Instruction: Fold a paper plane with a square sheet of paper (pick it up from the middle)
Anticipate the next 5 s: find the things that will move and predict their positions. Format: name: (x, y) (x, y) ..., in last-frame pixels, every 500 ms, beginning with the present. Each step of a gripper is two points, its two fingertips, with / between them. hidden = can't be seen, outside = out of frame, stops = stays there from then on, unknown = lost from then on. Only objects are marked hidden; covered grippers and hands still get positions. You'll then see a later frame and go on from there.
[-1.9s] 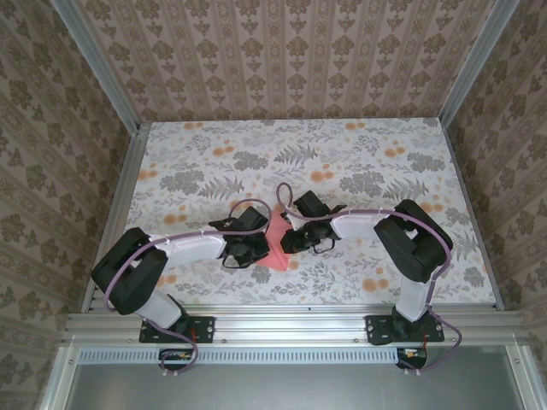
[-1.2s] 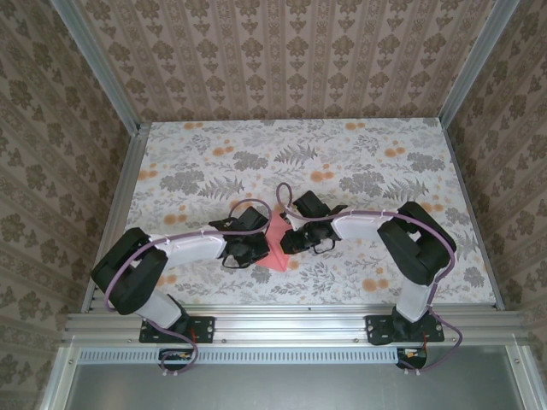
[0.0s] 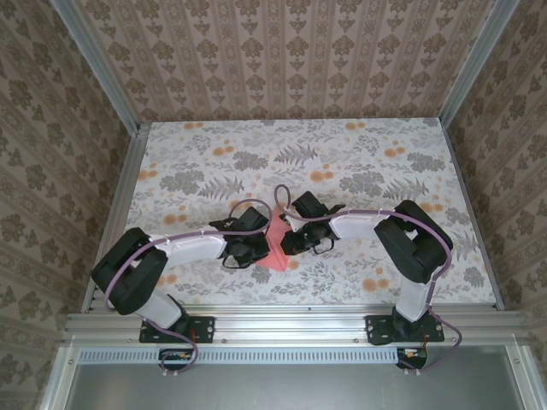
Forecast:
robot's left gripper: (261, 254)/(261, 254) (261, 254)/(261, 254) (268, 231)/(269, 231) (273, 234)/(273, 234) (272, 236)/(272, 236) (266, 234)/(266, 234) (265, 237)/(266, 236) (271, 242)/(271, 242) (272, 245)/(272, 244) (273, 249)/(274, 249) (274, 251)/(274, 251)

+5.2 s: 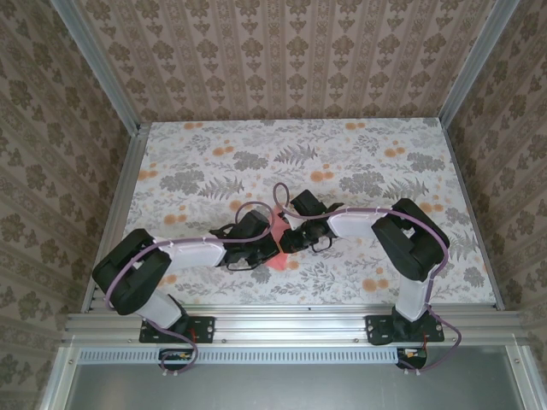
robot's left gripper: (275, 252)/(276, 251) (278, 257)/(279, 256) (280, 259)/(281, 258) (283, 258)/(283, 258) (281, 260)/(282, 259) (280, 260)/(281, 260) (281, 263)/(282, 262) (248, 238)/(249, 237) (259, 231)/(261, 229) (267, 236)/(270, 234) (267, 236)/(270, 235)

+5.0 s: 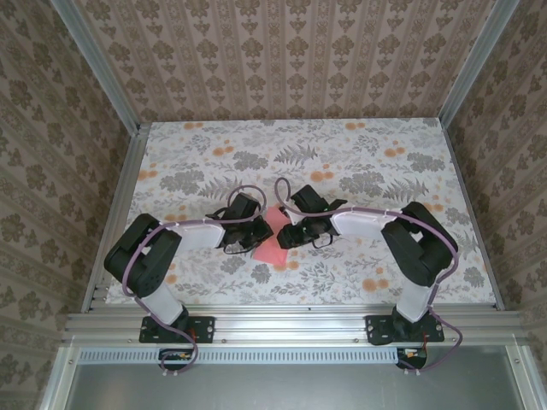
robot's right gripper: (280, 244)/(287, 242) (282, 248)/(285, 248) (276, 263)/(278, 263) (281, 264)/(284, 263) (281, 258)/(284, 258) (281, 259)/(284, 259) (281, 259)/(284, 259) (282, 262)/(285, 262) (293, 256)/(297, 257) (284, 241)/(294, 243) (284, 240)/(297, 243)

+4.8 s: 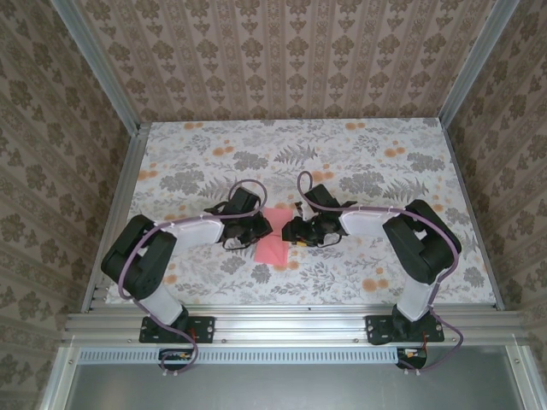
pink sheet of paper: (274, 236) (274, 236) (274, 236) (274, 235) (273, 235) (271, 228) (266, 216) (262, 202) (264, 197) stops
robot's left gripper: (265, 233)/(268, 231) (266, 235)/(269, 233) (266, 235)/(269, 233) (266, 235)/(269, 233) (266, 235)/(269, 233) (257, 229)/(269, 222) (238, 220)/(254, 211) (248, 207)/(260, 202) (252, 199)/(259, 197) stops
robot's right gripper: (283, 239)/(293, 242) (283, 237)/(297, 241) (281, 238)/(292, 242) (279, 235)/(288, 239) (278, 238)/(285, 241) (280, 241)/(280, 241) (274, 224)/(274, 225) (270, 211)/(270, 211) (274, 207)/(274, 207) stops

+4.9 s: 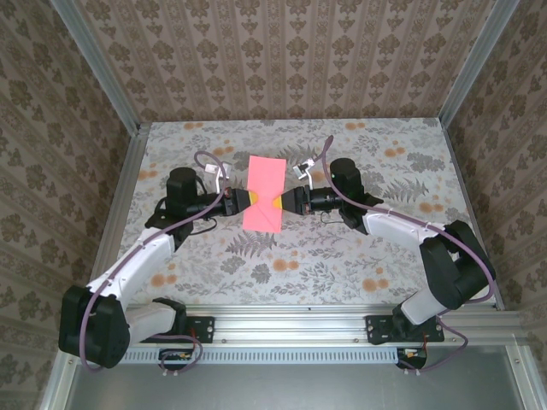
pink sheet of paper: (264, 194) (264, 191) (262, 188) (262, 186) (261, 184) (260, 183) (259, 183) (259, 183) (258, 182) (290, 177) hidden
robot's left gripper: (256, 197)/(256, 197) (255, 195)/(255, 195) (255, 190)/(255, 190) (253, 189)/(253, 189) (251, 187)/(251, 187) (250, 187)/(250, 187) (250, 185)/(250, 185) (250, 186)/(250, 186) (249, 185)/(250, 185) (231, 195)/(246, 188) (209, 212)/(231, 201)
robot's right gripper: (274, 204)/(275, 205) (267, 212)/(271, 214) (264, 210)/(265, 211) (264, 210)/(264, 210) (268, 213)/(268, 213) (269, 215)/(269, 215) (270, 216)/(271, 216) (271, 216)/(272, 217) (269, 205)/(270, 205) (294, 198)/(294, 198) (348, 216)/(349, 216)

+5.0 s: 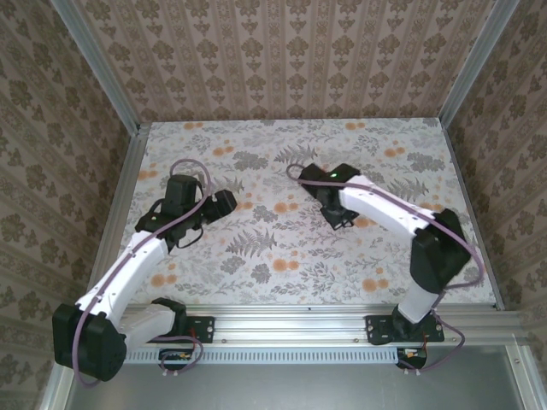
pink sheet of paper: hidden (312, 223) (308, 226) (307, 226) (306, 230) (301, 232) stops
robot's left gripper: (209, 212)/(231, 201) (197, 218)/(220, 205) (235, 227)/(261, 221) (271, 232)/(299, 230) (266, 231)/(293, 228) (259, 231)/(286, 226) (254, 232)/(281, 227) (269, 231)/(287, 227) (278, 234)/(289, 231) (285, 236)/(297, 236) (285, 238)/(306, 243)
robot's right gripper: (349, 215)/(349, 215) (303, 248)/(311, 241) (315, 219)/(332, 220) (309, 219)/(323, 222) (310, 235)/(322, 239) (307, 226)/(321, 229) (305, 221)/(318, 225) (307, 229)/(319, 233) (304, 229)/(313, 234) (308, 233)/(310, 234) (309, 233)/(310, 233)

